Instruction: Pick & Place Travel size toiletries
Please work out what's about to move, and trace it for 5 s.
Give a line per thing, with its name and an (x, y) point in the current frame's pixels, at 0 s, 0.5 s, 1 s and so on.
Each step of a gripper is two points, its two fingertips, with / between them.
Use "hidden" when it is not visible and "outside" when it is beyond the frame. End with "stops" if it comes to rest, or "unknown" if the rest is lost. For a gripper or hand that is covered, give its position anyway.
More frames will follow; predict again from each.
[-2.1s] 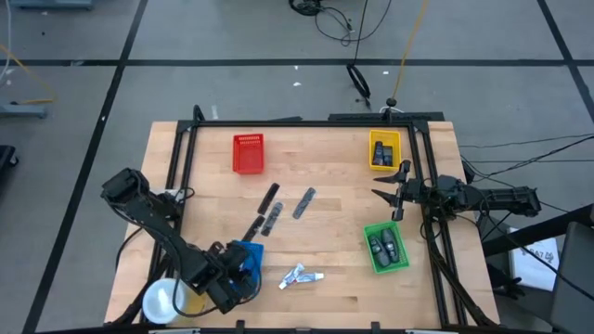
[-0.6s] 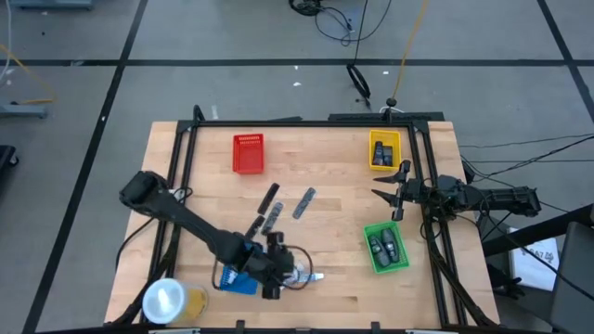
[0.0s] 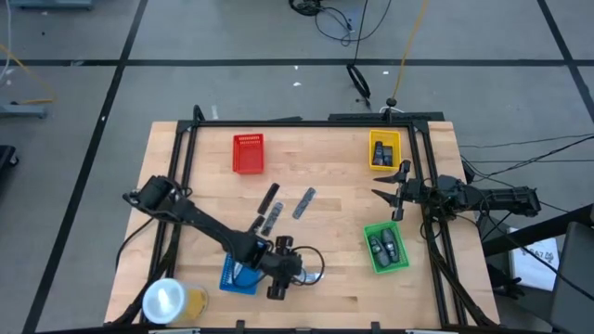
robot's left gripper: (298, 266)/(296, 281) (292, 271)/(291, 286) (284, 255)/(287, 270) (289, 252)/(288, 267) (291, 259)/(289, 274) (293, 257)/(292, 271) (293, 257)/(291, 271) (291, 256)/(290, 271) (291, 258)/(290, 269) (291, 261)/(291, 265) (296, 258)/(296, 261)

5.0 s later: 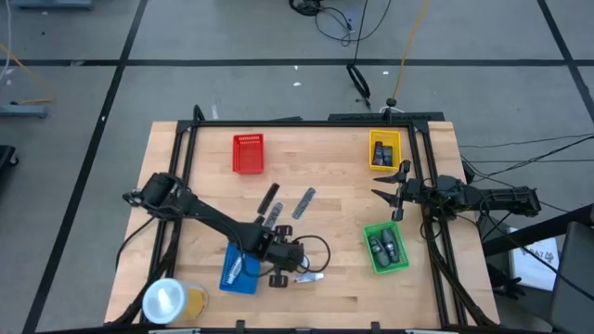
white and blue toothpaste tube: (295, 267) (285, 259) (260, 259) (252, 262) (244, 264) (246, 264) hidden hidden (245, 264) stops
robot's left gripper: (296, 258)/(296, 261) (288, 255)/(288, 256) (259, 261)/(259, 262) (243, 264)/(244, 265) (241, 271)/(243, 273) (241, 265)/(249, 274) (271, 264)/(271, 275) (278, 261)/(276, 267) (275, 240)/(274, 245) (306, 250)/(304, 264) (313, 273)/(310, 290)

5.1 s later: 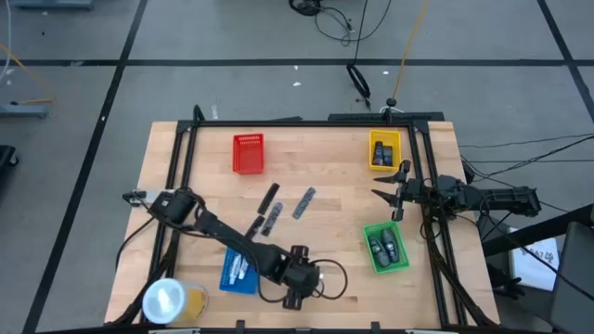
white and blue toothpaste tube: (308, 277) (309, 277) (311, 274) (304, 265) (284, 252) (263, 252) (247, 258) (244, 260) (246, 262) (251, 266) (251, 266)
robot's left gripper: (311, 273)/(309, 289) (310, 263)/(309, 279) (311, 265)/(310, 269) (317, 259)/(317, 262) (292, 248)/(292, 250) (263, 255)/(264, 256) (248, 258)/(248, 258) (240, 264)/(241, 265) (239, 264)/(244, 268) (248, 240)/(254, 251) (237, 207)/(238, 220)

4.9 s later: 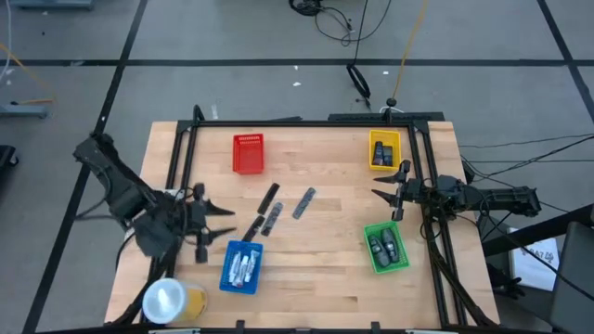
gray wrapped folding comb: (272, 219) (272, 219) (272, 219) (272, 219) (272, 219) (272, 219) (272, 219) (272, 219) (273, 218) (276, 216) (279, 205)
robot's left gripper: (238, 213)/(239, 227) (236, 213)/(234, 222) (232, 222)/(229, 229) (238, 204)/(237, 210) (259, 199)/(262, 203) (276, 211)/(279, 217) (271, 207)/(281, 217) (271, 216)/(280, 226) (270, 216)/(274, 221) (276, 216)/(276, 216) (274, 200)/(274, 200)

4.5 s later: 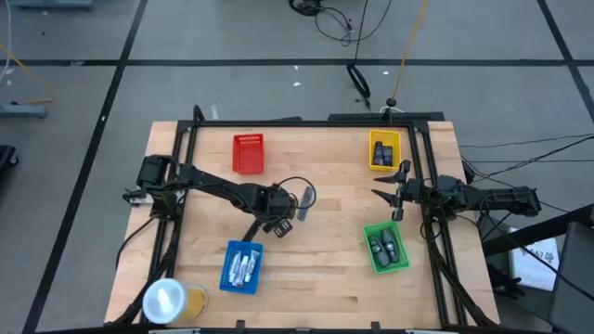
gray wrapped folding comb: (276, 216) (279, 205) (274, 184) (257, 149) (247, 152) stops
robot's left gripper: (276, 216)/(276, 216) (274, 200)/(274, 200) (260, 163)/(260, 163) (256, 144)/(256, 144) (245, 146)/(245, 146) (244, 145)/(245, 145) (253, 155)/(258, 158) (262, 183)/(269, 191) (260, 200)/(268, 208) (261, 200)/(269, 208) (263, 202)/(265, 204)

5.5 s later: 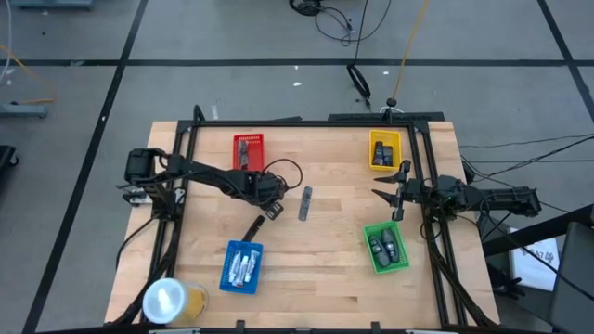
black folding comb: hidden (261, 203) (260, 203) (260, 204) (263, 205) (273, 205) (279, 205) (284, 202) (296, 195) (303, 190) (302, 191)
robot's left gripper: (264, 202)/(264, 202) (263, 201)/(263, 201) (255, 202)/(256, 205) (247, 197)/(254, 204) (259, 201)/(266, 208) (288, 191)/(294, 196) (270, 197)/(274, 203) (261, 214)/(262, 214) (281, 205)/(281, 206) (287, 191)/(287, 192) (293, 189)/(293, 189)
robot's right gripper: (372, 189)/(374, 180) (372, 189)/(374, 180) (375, 188)/(375, 180) (379, 182)/(378, 175) (379, 172)/(380, 166) (371, 173)/(373, 165) (324, 187)/(326, 178) (296, 199)/(298, 190) (299, 199)/(301, 190) (305, 190)/(310, 177) (307, 188)/(313, 178)

